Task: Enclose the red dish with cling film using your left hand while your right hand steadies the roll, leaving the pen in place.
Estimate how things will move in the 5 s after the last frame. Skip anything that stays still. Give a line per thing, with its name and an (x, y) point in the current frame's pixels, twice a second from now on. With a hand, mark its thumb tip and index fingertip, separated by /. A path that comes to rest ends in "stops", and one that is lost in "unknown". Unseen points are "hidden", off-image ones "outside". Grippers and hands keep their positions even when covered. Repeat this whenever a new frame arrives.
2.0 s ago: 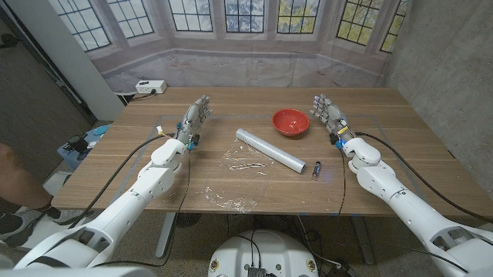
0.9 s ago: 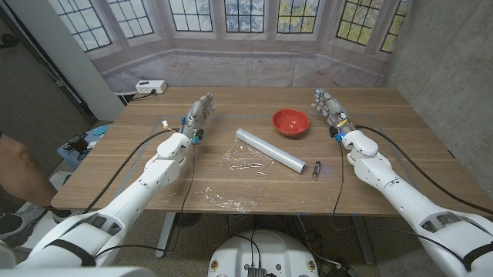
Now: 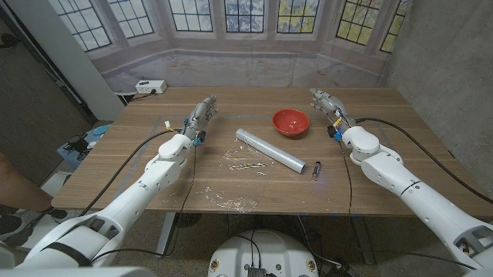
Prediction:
right hand: (310, 105)/(311, 91) (309, 105)/(304, 92) (308, 104)/(300, 95) (301, 108)/(300, 99) (294, 112)/(299, 103) (288, 116)/(298, 108) (286, 122)/(296, 113) (283, 129)/(294, 118) (281, 134)/(293, 122) (279, 139)/(291, 125) (275, 144)/(289, 129)

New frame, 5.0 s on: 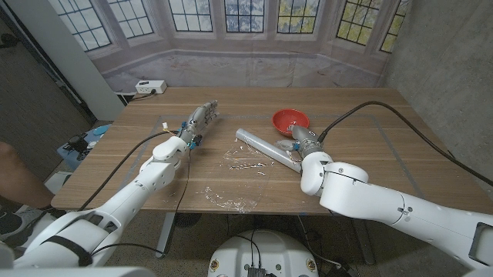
right hand: (275, 144)/(289, 129) (272, 145)/(284, 129) (270, 148)/(281, 132) (271, 156)/(282, 139) (271, 158)/(281, 142) (269, 160)/(279, 144) (269, 161)/(279, 144) (271, 162)/(281, 146) (273, 162)/(283, 147) stops

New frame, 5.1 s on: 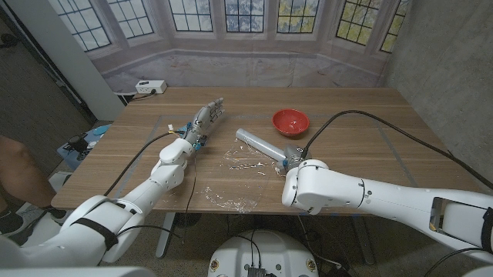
cling film roll: (270, 151) (271, 150) (271, 150) (273, 149) (275, 148) (277, 149) (278, 149) (278, 148) (278, 145) stops
right hand: (277, 165)/(286, 150) (277, 165)/(287, 150) (278, 165)/(289, 151) (279, 165)/(291, 151) (281, 165)/(292, 152) (283, 166)/(294, 152) (285, 166)/(296, 153) (285, 165)/(296, 151) (284, 161)/(295, 147) stops

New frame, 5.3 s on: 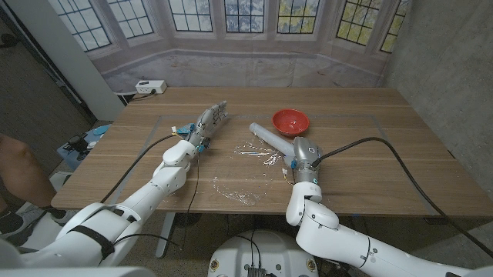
cling film roll: (280, 145) (280, 145) (279, 145) (278, 144) (279, 144) (280, 143) (280, 142) (281, 141) (281, 137) (281, 134) (281, 129)
right hand: (285, 159)/(297, 147) (285, 160)/(297, 148) (284, 160)/(297, 147) (283, 159)/(295, 147) (284, 159)/(296, 146) (285, 158)/(297, 145) (287, 157)/(298, 144) (287, 154)/(299, 141) (286, 150)/(299, 136) (285, 146)/(298, 133) (284, 141)/(298, 129)

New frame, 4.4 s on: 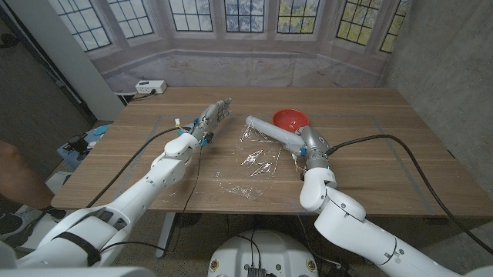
cling film roll: (281, 135) (281, 130) (281, 125) (282, 120) (283, 117) (283, 113) (283, 109) (284, 108) (285, 105) (286, 102) (286, 101)
left hand: (225, 110)/(230, 99) (225, 110)/(231, 98) (226, 110)/(233, 99) (228, 112)/(236, 101) (228, 114)/(237, 104) (228, 116)/(237, 108) (228, 117)/(237, 111) (228, 119)/(238, 114) (228, 121)/(237, 117) stops
right hand: (285, 147)/(298, 134) (285, 142)/(298, 130) (285, 138)/(298, 126) (286, 134)/(299, 123) (287, 131)/(301, 119) (288, 127)/(301, 115) (289, 124)/(301, 112) (290, 123)/(303, 110) (290, 120)/(304, 108) (290, 117)/(304, 105) (290, 116)/(304, 103)

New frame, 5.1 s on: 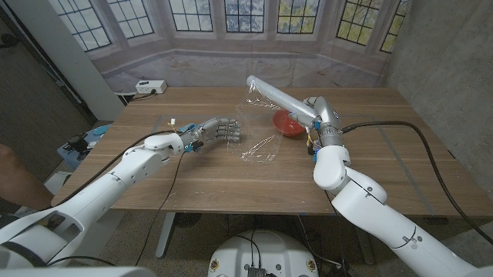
cling film roll: (286, 101) (289, 101) (294, 101) (298, 99) (303, 98) (307, 97) (312, 96) (316, 97) stops
left hand: (230, 123)/(238, 121) (231, 123)/(238, 121) (232, 122)/(241, 120) (234, 123)/(241, 120) (236, 123)/(242, 121) (238, 123)/(244, 120) (238, 122)/(246, 119) (238, 121)/(248, 118) (236, 119)/(249, 117) (234, 118)/(246, 115) (232, 116)/(243, 112)
right hand: (290, 115)/(304, 103) (291, 115)/(306, 103) (296, 114)/(311, 101) (300, 112)/(315, 100) (305, 110)/(320, 99) (309, 109)/(324, 98) (313, 108)/(328, 98) (317, 108)/(332, 98) (319, 110)/(334, 100) stops

